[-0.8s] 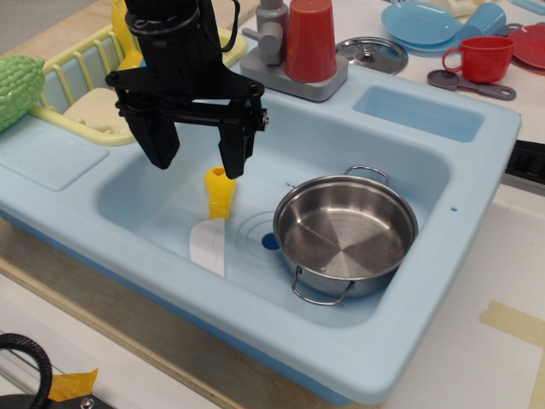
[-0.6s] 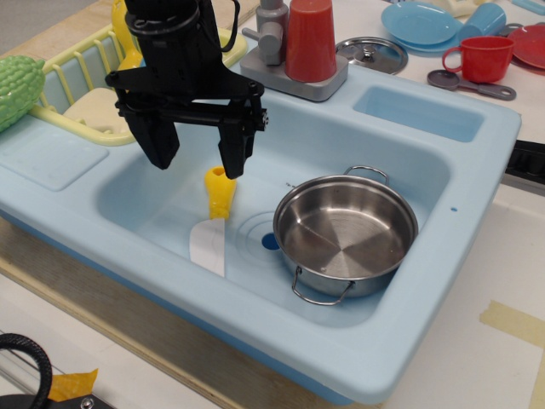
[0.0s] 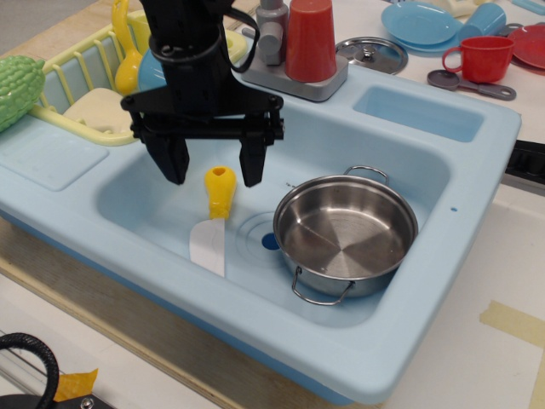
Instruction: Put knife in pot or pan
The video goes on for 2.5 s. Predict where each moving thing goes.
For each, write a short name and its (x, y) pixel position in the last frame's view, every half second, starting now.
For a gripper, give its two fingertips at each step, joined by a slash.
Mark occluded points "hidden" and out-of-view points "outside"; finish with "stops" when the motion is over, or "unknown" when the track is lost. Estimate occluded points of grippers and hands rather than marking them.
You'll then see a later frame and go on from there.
yellow-handled toy knife: (214, 222) (214, 221) (218, 221) (221, 206) (224, 182) (227, 158)
black robot gripper: (178, 183)/(251, 186) (187, 195)/(256, 197) (198, 197)/(264, 197) (211, 183)/(270, 184) (226, 159)/(274, 163) (241, 134)/(278, 141)

